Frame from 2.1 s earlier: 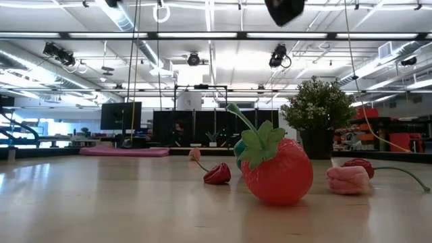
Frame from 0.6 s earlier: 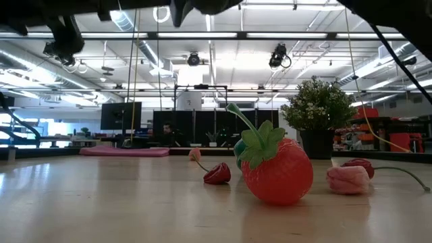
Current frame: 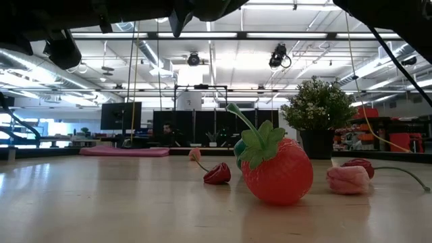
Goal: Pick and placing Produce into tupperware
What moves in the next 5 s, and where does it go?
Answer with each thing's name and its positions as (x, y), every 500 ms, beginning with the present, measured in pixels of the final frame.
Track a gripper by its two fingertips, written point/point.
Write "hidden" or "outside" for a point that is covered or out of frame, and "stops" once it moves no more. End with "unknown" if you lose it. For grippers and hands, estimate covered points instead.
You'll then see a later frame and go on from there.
pale pink toy fruit: (194, 155) (194, 155) (194, 155) (194, 155) (194, 155) (194, 155) (194, 155) (194, 155) (194, 155) (194, 155) (179, 140)
robot's left gripper: outside outside outside (155, 19)/(159, 16) (170, 43)/(172, 42) (141, 35)/(142, 33) (130, 6)/(131, 2) (154, 91)/(156, 88) (185, 132)/(192, 130) (192, 158)/(200, 159) (181, 145)/(182, 145)
robot's right gripper: outside (106, 17)/(103, 30) (289, 59)/(280, 63) (333, 30)/(332, 38) (351, 36)/(349, 45) (360, 44)/(357, 53) (365, 40)/(362, 50) (342, 45)/(342, 51) (333, 53)/(334, 58) (337, 54)/(337, 60) (338, 55)/(338, 61)

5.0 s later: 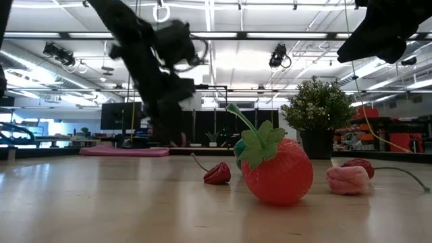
pale pink toy fruit: (179, 140) (47, 65) hidden hidden hidden hidden hidden hidden hidden hidden hidden
white plastic bin: hidden hidden hidden hidden (1, 125) (86, 129) (119, 131) stops
dark red toy cherry: (359, 169) (359, 169) (359, 169) (359, 169) (359, 169) (359, 169) (359, 169) (359, 169) (353, 159) (346, 149) (251, 122)
robot's left gripper: (181, 145)/(182, 145) (62, 63)/(61, 60) outside outside (5, 145)/outside (176, 111)/(181, 102) (192, 94)/(197, 84) (218, 14)/(221, 1) (215, 21)/(217, 12) (212, 23)/(214, 15) (211, 16)/(212, 10)
robot's right gripper: (338, 55)/(338, 61) (341, 60)/(341, 66) (340, 60)/(340, 66) (340, 60)/(340, 66) (339, 60)/(340, 66) (336, 58)/(336, 64) (341, 45)/(336, 55) (400, 124)/(394, 132) (383, 163)/(378, 168) (365, 162)/(365, 162) (261, 51)/(261, 52)

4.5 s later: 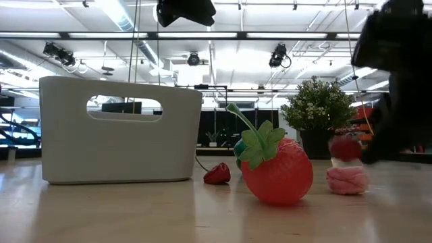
white plastic bin: (119, 131) (119, 131) (119, 131) (138, 131) (169, 131) (200, 131) (206, 131) stops
dark red toy cherry: (346, 149) (251, 122) (155, 95) hidden hidden hidden hidden hidden hidden hidden hidden
green toy pepper: (250, 155) (250, 155) (250, 155) (261, 154) (278, 154) (296, 153) (299, 153) (299, 153) hidden (281, 141) (264, 98)
robot's left gripper: (212, 23)/(214, 15) (211, 16)/(212, 10) outside outside outside (158, 2)/outside (155, 4)/outside (155, 4)/outside (154, 5)/outside stops
robot's right gripper: (365, 162)/(365, 162) (261, 51)/(261, 52) (141, 65)/(142, 66) (133, 100)/(137, 102) (226, 99)/(227, 102) (241, 46)/(241, 49) (320, 81)/(302, 77) (308, 150)/(292, 137) (290, 158)/(279, 147) (285, 128)/(278, 123) (276, 91)/(275, 89)

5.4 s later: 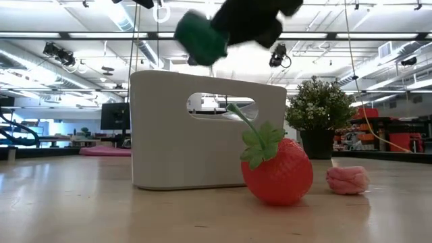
green toy pepper: (201, 38) (210, 105) hidden hidden hidden hidden hidden hidden hidden hidden hidden
wrinkled pink toy fruit: (348, 180) (348, 180) (348, 180) (351, 179) (357, 178) (373, 179) (376, 180) (359, 176) (337, 171) (323, 169) (284, 90)
robot's right gripper: (212, 30)/(213, 47) (214, 98)/(211, 103) (227, 35)/(221, 53) (356, 19)/(321, 49) (346, 189)/(325, 179) (361, 170)/(340, 164) (396, 157)/(366, 154) (388, 188)/(364, 179) (352, 181)/(343, 176) (327, 174)/(326, 174) (295, 101)/(295, 100)

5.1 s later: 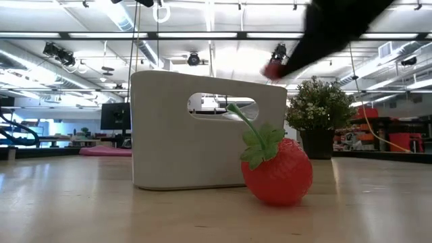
white plastic bin: (206, 131) (206, 131) (206, 131) (206, 131) (206, 131) (196, 131) (188, 132) stops
wrinkled pink toy fruit: (275, 71) (227, 88) hidden hidden hidden hidden hidden hidden hidden hidden hidden
robot's right gripper: (279, 78)/(279, 78) (214, 88)/(214, 91) (212, 82)/(212, 92) outside (340, 148)/(302, 136) (293, 152)/(266, 145) (305, 175)/(273, 165) (297, 194)/(275, 184) (312, 188)/(287, 178) (328, 180)/(303, 171) (321, 179)/(298, 167)

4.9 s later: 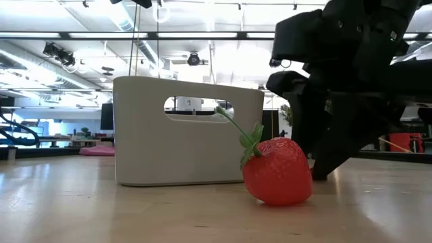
dark red toy cherry: (303, 171) (318, 171) (316, 171) (310, 166) (290, 101) (271, 37) (205, 43) (196, 78) hidden hidden hidden
robot's right gripper: (317, 177)/(294, 165) (327, 174)/(304, 163) (333, 174)/(309, 164) (316, 170)/(305, 164) (299, 143)/(298, 143) (264, 29)/(264, 29) (197, 27)/(197, 27) (195, 59)/(194, 62) (226, 67)/(223, 72) (303, 32)/(286, 56) (257, 28)/(243, 69)

